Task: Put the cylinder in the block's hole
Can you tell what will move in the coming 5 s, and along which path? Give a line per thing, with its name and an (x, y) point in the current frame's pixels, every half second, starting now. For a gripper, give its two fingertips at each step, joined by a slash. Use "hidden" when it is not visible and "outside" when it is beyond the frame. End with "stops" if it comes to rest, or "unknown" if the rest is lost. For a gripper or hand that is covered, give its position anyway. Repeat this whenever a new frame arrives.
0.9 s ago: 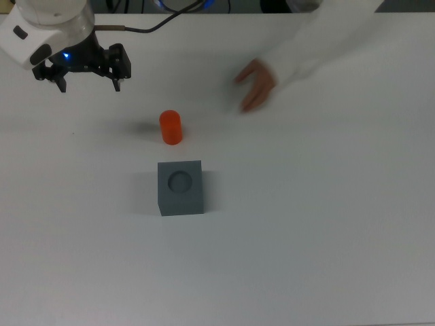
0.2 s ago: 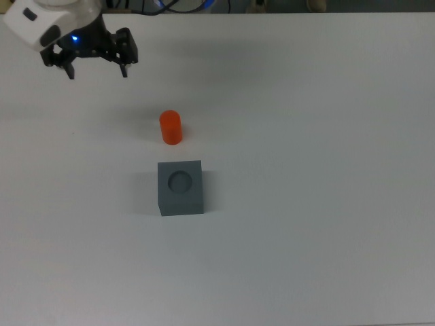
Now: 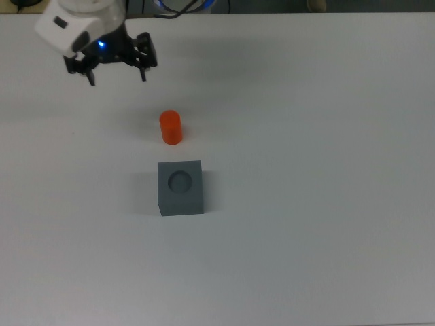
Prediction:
orange cylinder: (171, 127) (171, 127) (171, 127) (171, 130) (173, 129) (171, 156) (174, 167) (175, 167) (176, 169) (179, 174) (179, 174)
gripper: (96, 83)/(143, 78) (143, 102)/(184, 93) (154, 123)/(190, 114) (160, 125)/(180, 119) (161, 121)/(185, 116) (152, 144)/(179, 138) (160, 160)/(185, 155) (161, 161)/(185, 155) (157, 160)/(187, 154) (146, 157)/(192, 148) (110, 113)/(157, 107)

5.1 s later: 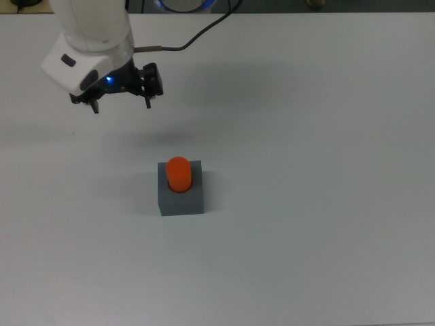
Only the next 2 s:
gripper: (100, 110)/(148, 105) (88, 108)/(135, 104) stops

